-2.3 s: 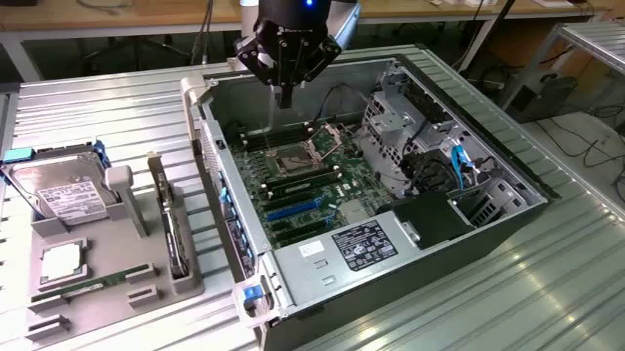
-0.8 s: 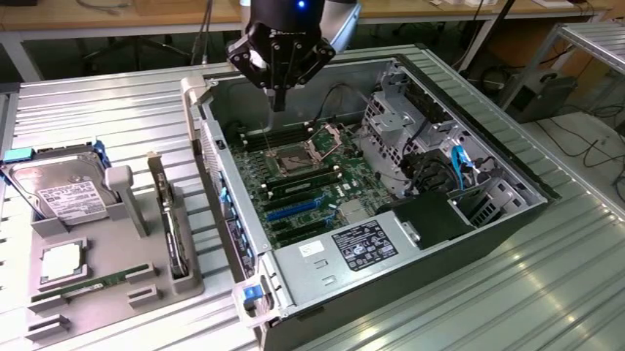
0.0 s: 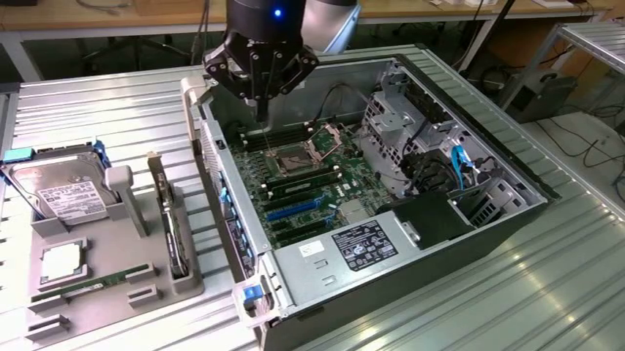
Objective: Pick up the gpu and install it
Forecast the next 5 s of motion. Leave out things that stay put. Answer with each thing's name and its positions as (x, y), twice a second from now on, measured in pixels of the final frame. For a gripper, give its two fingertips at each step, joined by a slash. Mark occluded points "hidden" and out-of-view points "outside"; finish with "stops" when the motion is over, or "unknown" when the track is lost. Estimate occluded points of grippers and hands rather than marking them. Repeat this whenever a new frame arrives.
gripper: (261, 118)/(260, 118) (248, 126)/(248, 126) (231, 133)/(230, 133) (208, 142)/(208, 142) (188, 151)/(188, 151) (170, 161)/(169, 161) (158, 173)/(158, 173) (158, 174)/(157, 174) (158, 174)/(157, 174) (158, 174)/(157, 174) (167, 172)/(149, 175)

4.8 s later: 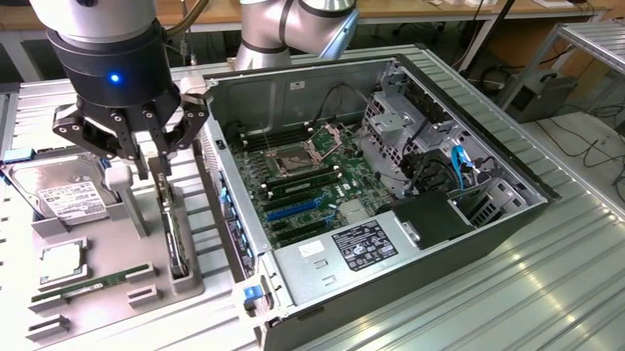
gripper: (166, 172)/(150, 175) (170, 172)/(146, 176) (170, 177)/(146, 181) (171, 181)/(148, 186) (172, 185)/(149, 190) (172, 191)/(149, 195) (173, 195)/(150, 200) (173, 200)/(151, 205) (174, 206)/(152, 211) (175, 211)/(154, 216) (177, 215)/(156, 220)

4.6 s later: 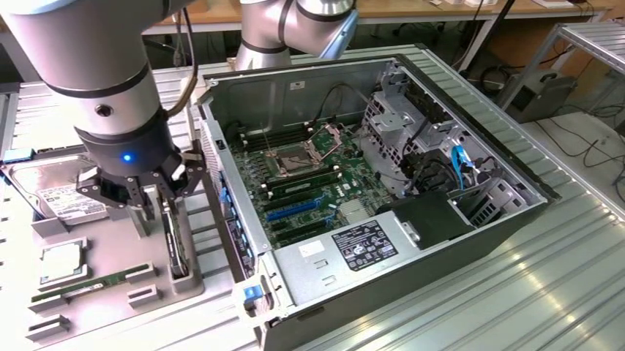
gripper: (176, 212)/(155, 217) (177, 216)/(156, 221) (178, 220)/(158, 224) (179, 223)/(159, 228) (179, 225)/(160, 230) (180, 226)/(160, 231) (180, 226)/(160, 231) (185, 225)/(155, 232) (185, 225)/(155, 232) (177, 227)/(164, 231) (176, 227)/(164, 231)

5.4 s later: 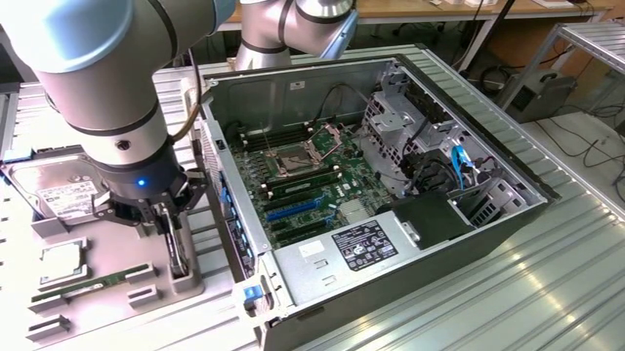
graphics card: (170, 224) (170, 223) (169, 222) (169, 221) (168, 218) (164, 207) (160, 196) (159, 185) (161, 171) (164, 156) (177, 138)
gripper: (176, 227)/(164, 231) (175, 227)/(163, 231) (175, 226)/(163, 230) (174, 223)/(162, 227) (172, 217)/(159, 221) (169, 207)/(155, 212) (165, 194)/(151, 198) (166, 182)/(151, 186) (168, 169)/(153, 173) (173, 154)/(157, 158) (180, 136)/(163, 140)

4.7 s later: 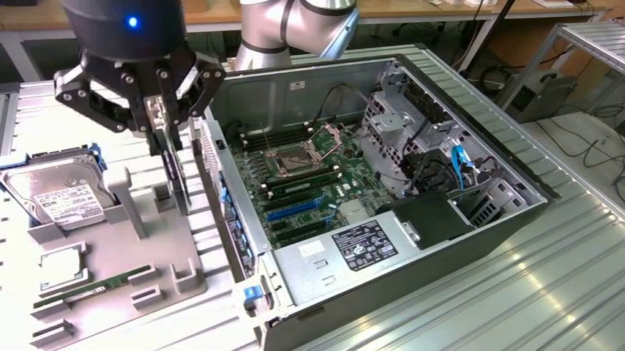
graphics card: (168, 146) (183, 133) (205, 125) (231, 121) (252, 122) (272, 123) (292, 124) (312, 125) stops
gripper: (175, 147)/(159, 151) (186, 129)/(170, 133) (207, 120)/(191, 123) (233, 114)/(218, 117) (263, 111)/(249, 113) (287, 113)/(274, 116) (309, 116)/(297, 118) (320, 119)/(309, 121) stops

